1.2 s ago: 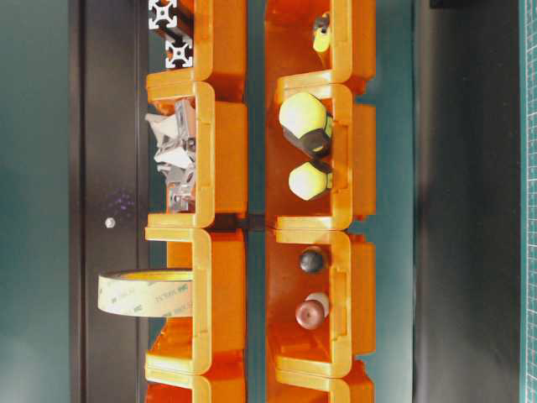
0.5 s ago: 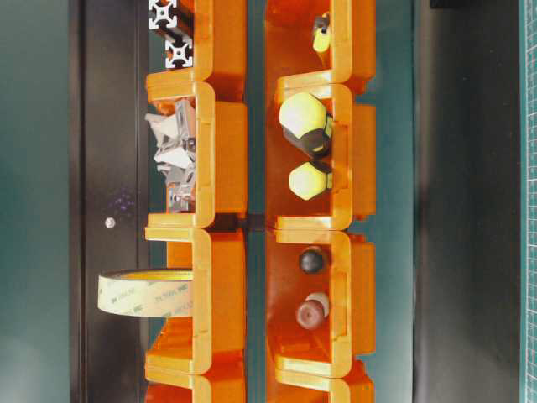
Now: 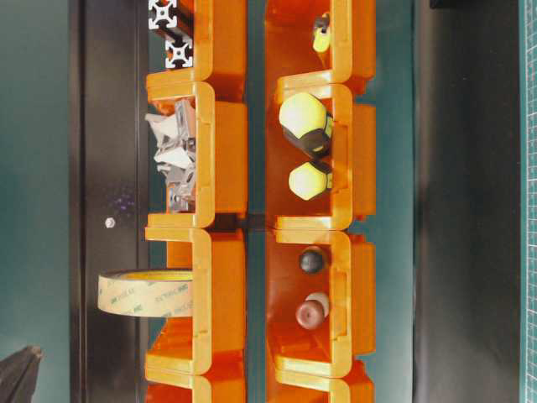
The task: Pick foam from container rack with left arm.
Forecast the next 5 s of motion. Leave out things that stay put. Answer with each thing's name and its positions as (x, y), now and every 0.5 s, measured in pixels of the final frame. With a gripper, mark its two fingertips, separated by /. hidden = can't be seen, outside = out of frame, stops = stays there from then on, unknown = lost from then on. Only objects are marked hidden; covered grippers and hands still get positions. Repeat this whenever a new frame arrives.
roll of 3M foam tape: (159, 292) (159, 292) (159, 292) (159, 292) (159, 292) (150, 296) (31, 292) (30, 289) (118, 291) (311, 302) (318, 301)
black two-finger gripper: (0, 332)/(36, 350) (21, 323)/(86, 362) (65, 294)/(124, 343) (77, 267)/(136, 320) (88, 248)/(146, 306) (99, 259)/(126, 300) outside outside outside (288, 324)/(319, 353) (310, 319)/(336, 361)

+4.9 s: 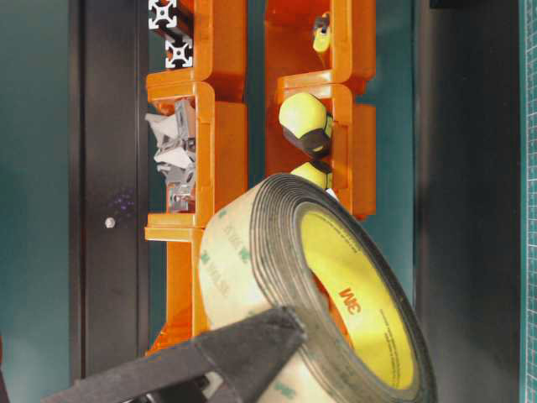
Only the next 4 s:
black two-finger gripper: (298, 323)/(327, 353) (357, 302)/(369, 394) (357, 308)/(364, 401) (309, 342)/(315, 401) outside outside outside outside outside

